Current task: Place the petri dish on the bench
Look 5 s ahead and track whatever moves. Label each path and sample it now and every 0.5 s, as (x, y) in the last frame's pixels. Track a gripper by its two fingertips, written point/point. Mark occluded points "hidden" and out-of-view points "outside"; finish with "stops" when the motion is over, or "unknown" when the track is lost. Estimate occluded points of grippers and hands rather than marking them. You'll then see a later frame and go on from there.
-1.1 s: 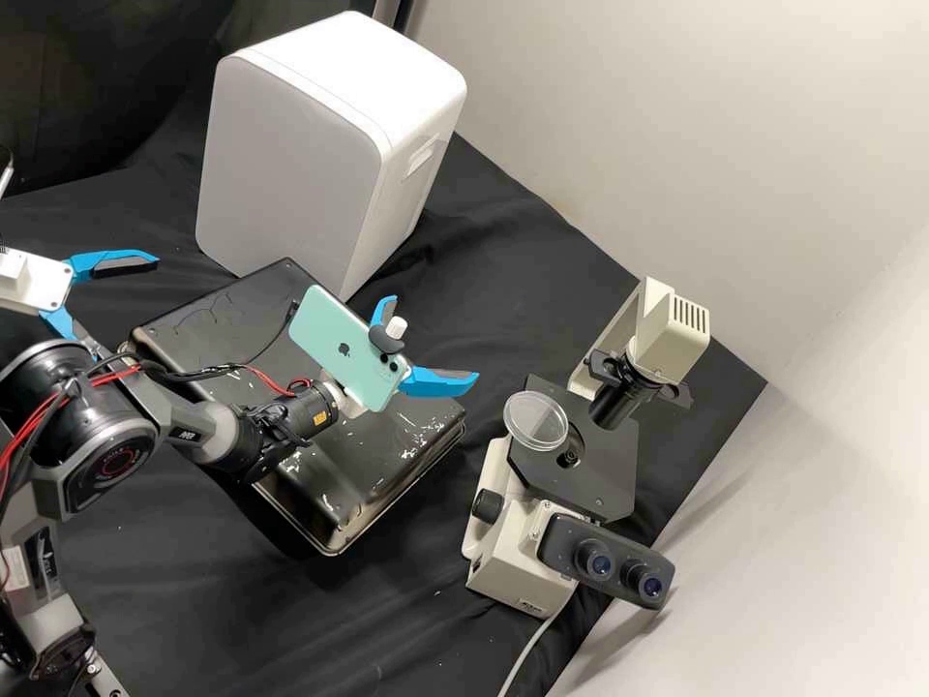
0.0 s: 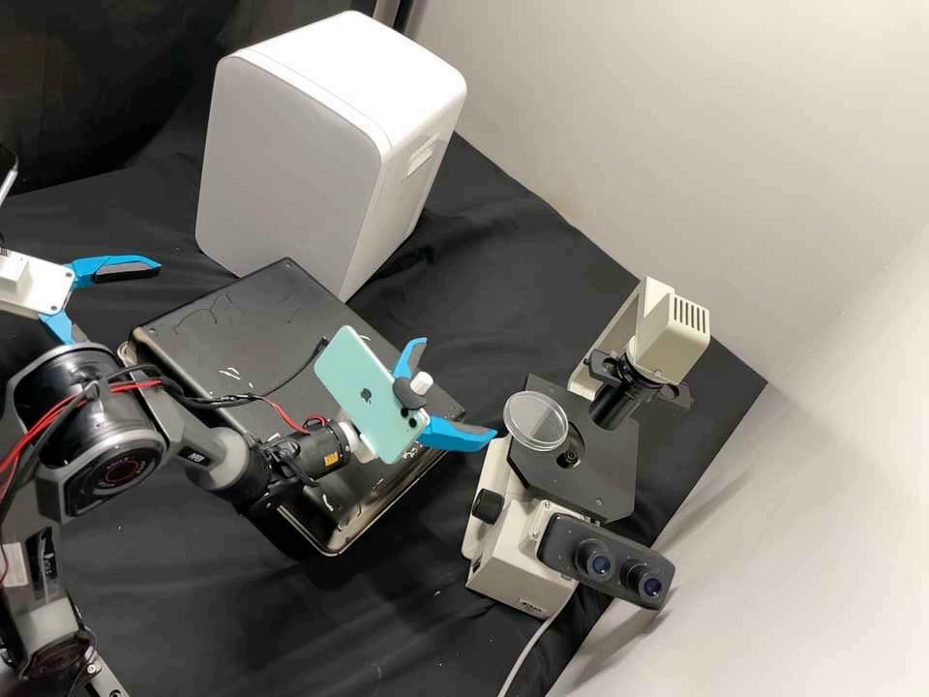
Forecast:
right gripper: (425, 338)/(496, 433) (458, 361)/(521, 462) (492, 377)/(547, 486) (496, 375)/(553, 487) (501, 373)/(558, 487) (505, 370)/(563, 488) (501, 370)/(561, 478) (497, 370)/(560, 468) (500, 369)/(565, 462) (508, 367)/(574, 457) (515, 367)/(582, 452)

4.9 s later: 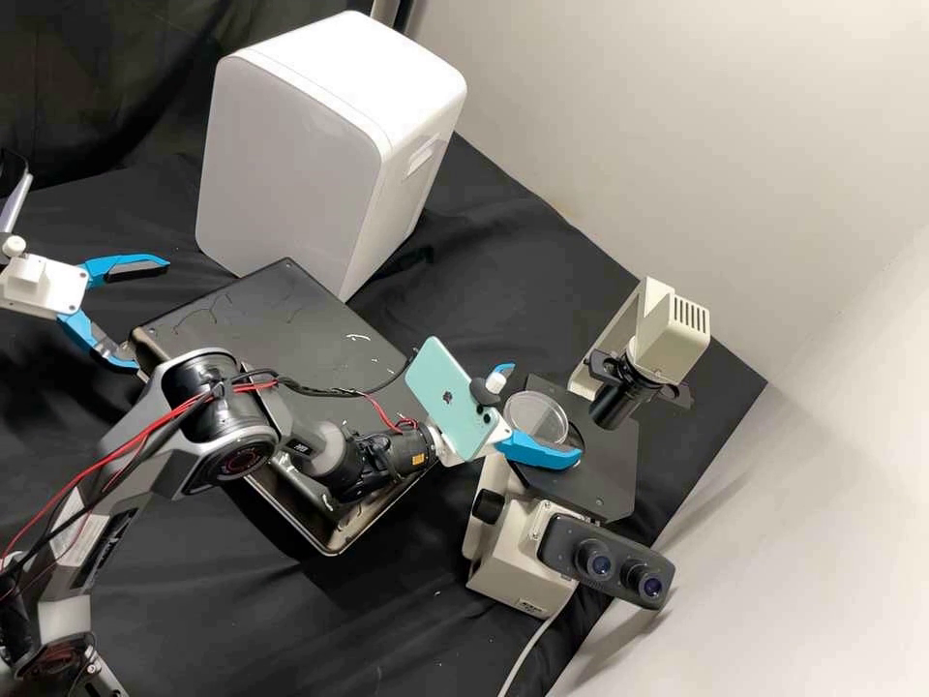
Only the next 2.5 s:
clear petri dish: (536, 421) (536, 420) (536, 417) (535, 415) (504, 417) (454, 399)
right gripper: (514, 366)/(582, 453) (520, 369)/(582, 447) (528, 373)/(579, 440) (531, 372)/(578, 439) (500, 373)/(548, 443) (446, 354)/(499, 423)

